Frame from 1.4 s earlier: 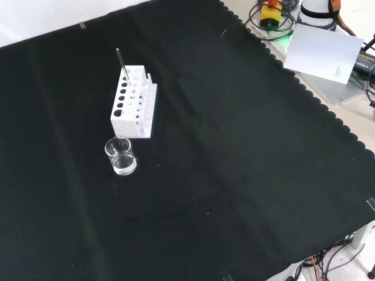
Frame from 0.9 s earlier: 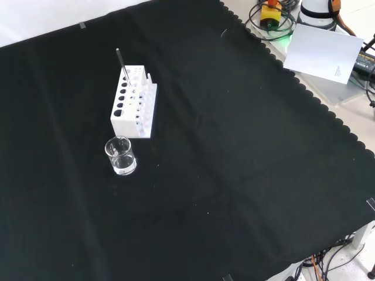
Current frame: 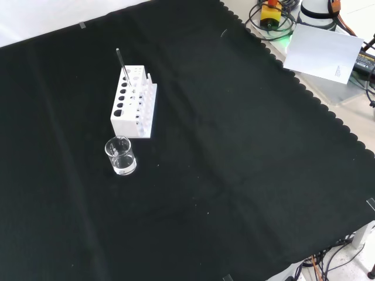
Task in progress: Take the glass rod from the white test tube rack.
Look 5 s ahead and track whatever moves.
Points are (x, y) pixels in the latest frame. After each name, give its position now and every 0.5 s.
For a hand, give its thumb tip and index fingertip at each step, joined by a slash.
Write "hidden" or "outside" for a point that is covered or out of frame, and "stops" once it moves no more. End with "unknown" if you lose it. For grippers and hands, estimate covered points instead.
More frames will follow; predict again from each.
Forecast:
white robot hand: outside outside outside outside (121, 11)/(80, 0) (118, 25)/(78, 15) (119, 32)/(82, 26) (121, 35)/(94, 31) (123, 39)/(99, 36) (124, 44)/(102, 42) (126, 50)/(104, 47)

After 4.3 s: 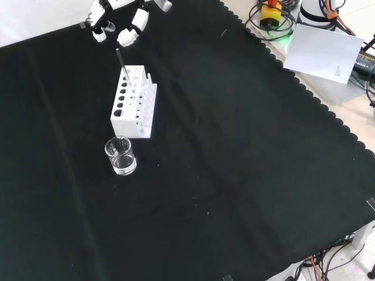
glass rod: (127, 75) (127, 75) (127, 75) (127, 75) (127, 75) (127, 75) (128, 75) (129, 75) (129, 69) (129, 62) (128, 57)
white robot hand: (124, 42)/(101, 39) (125, 47)/(103, 45) (127, 53)/(106, 51) (127, 57)/(107, 57) (128, 58)/(110, 58) (130, 59)/(113, 60) (130, 59)/(116, 60) (129, 59)/(120, 60) (130, 51)/(120, 51) (130, 44)/(121, 41) (131, 37)/(121, 34)

